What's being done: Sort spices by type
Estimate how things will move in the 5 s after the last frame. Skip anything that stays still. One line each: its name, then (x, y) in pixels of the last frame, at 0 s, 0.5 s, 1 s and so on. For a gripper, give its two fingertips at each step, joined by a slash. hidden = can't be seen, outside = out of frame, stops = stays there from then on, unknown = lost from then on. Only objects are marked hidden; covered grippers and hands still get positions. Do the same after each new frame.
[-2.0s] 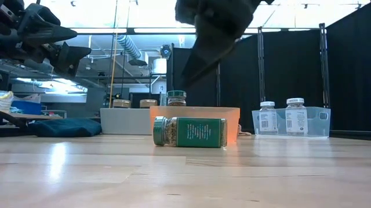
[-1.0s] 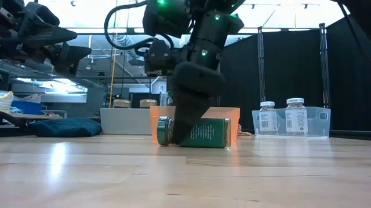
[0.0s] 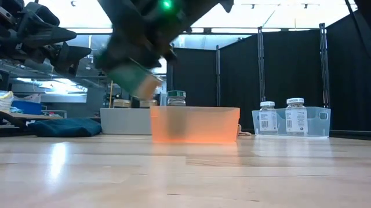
green-labelled spice jar: (128, 75) (139, 53) (206, 75) (213, 99) (209, 107) (205, 123) (204, 132) stops
robot's left gripper: (90, 51)/(75, 36) (89, 51)/(74, 36) (89, 50)/(74, 35) (90, 51)/(76, 35) (92, 52)/(79, 37) (92, 52)/(79, 37) (92, 52)/(79, 37) (91, 52)/(77, 37) (85, 50)/(68, 33) stops
robot's right gripper: (101, 65)/(117, 72) (117, 14)/(131, 34) (187, 52)/(197, 64) (188, 82)/(199, 88) (183, 98)/(194, 103) (183, 106)/(197, 112) (183, 81)/(198, 90) (205, 67)/(208, 77) (174, 78)/(178, 90) (173, 99)/(181, 105) (166, 100)/(177, 105)

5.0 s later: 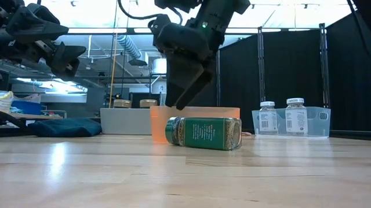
green-labelled spice jar: (203, 133) (203, 133) (215, 133) (233, 133) (248, 133) (246, 130) (200, 104) (131, 62) (161, 74) (177, 94) (180, 103)
orange plastic bin: (195, 125) (195, 125) (195, 125) (196, 125) (198, 125) (203, 124) stops
green-lidded spice jar: (176, 116) (176, 116) (176, 116) (176, 116) (180, 116) (191, 116) stops
robot's right gripper: (166, 101)/(177, 106) (168, 117)/(179, 120) (171, 127)/(181, 129) (190, 135)/(200, 137) (206, 144)/(212, 146) (207, 146)/(212, 146) (166, 110)/(175, 114) (101, 24)/(119, 33) (156, 35)/(170, 44) (157, 66)/(171, 68) (157, 76)/(171, 78)

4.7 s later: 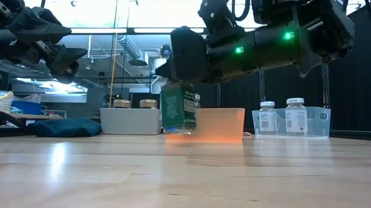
green-labelled spice jar: (179, 100) (180, 104) (181, 108) (183, 112) (183, 112) (183, 112) (183, 112) (183, 112) (183, 112) (185, 112) (187, 113)
robot's right gripper: (157, 70)/(170, 72) (161, 81)/(174, 84) (156, 84)/(171, 87) (159, 34)/(174, 44) (184, 9)/(190, 28) (176, 23)/(180, 45) (173, 45)/(180, 64) (170, 53)/(180, 70) (172, 80)/(183, 91) (174, 87)/(182, 94) (180, 90)/(185, 94)

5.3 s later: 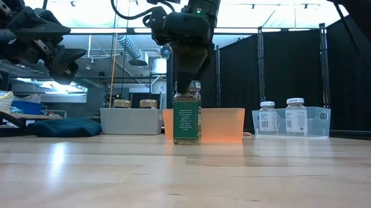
green-labelled spice jar: (187, 113) (178, 96) (178, 81) (191, 67) (206, 55) (222, 54) (230, 68) (222, 90) (221, 104) (225, 113) (226, 116)
robot's right gripper: (180, 90)/(185, 93) (180, 88)/(184, 92) (163, 43)/(168, 53) (179, 37)/(183, 44) (203, 40)/(206, 44) (220, 34)/(222, 38) (227, 52)/(228, 57) (220, 79)/(220, 82) (221, 97)/(220, 99) (220, 101)/(220, 103) (221, 103)/(221, 105)

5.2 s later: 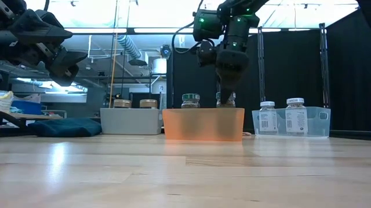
robot's left gripper: (85, 56)/(70, 37) (86, 56)/(70, 37) (86, 56)/(71, 37) (86, 51)/(71, 32) (88, 47)/(73, 28) (89, 33)/(73, 13) (87, 25)/(70, 4) outside outside (72, 5)/outside (93, 34)/(80, 19)
robot's right gripper: (221, 102)/(221, 105) (218, 96)/(219, 99) (205, 59)/(207, 67) outside/(227, 3) outside outside outside outside/(307, 6) (302, 9)/(287, 33) (292, 51)/(284, 69) (297, 48)/(285, 66)

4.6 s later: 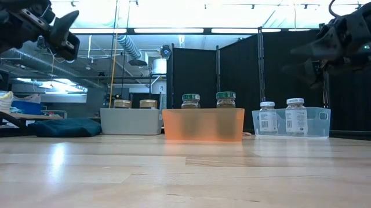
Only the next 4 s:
robot's left gripper: (76, 11)/outside (98, 42)/(90, 28) (101, 51)/(96, 38) stops
robot's right gripper: (292, 53)/(283, 70) (297, 48)/(285, 66) (298, 48)/(285, 65) (294, 52)/(283, 67) stops

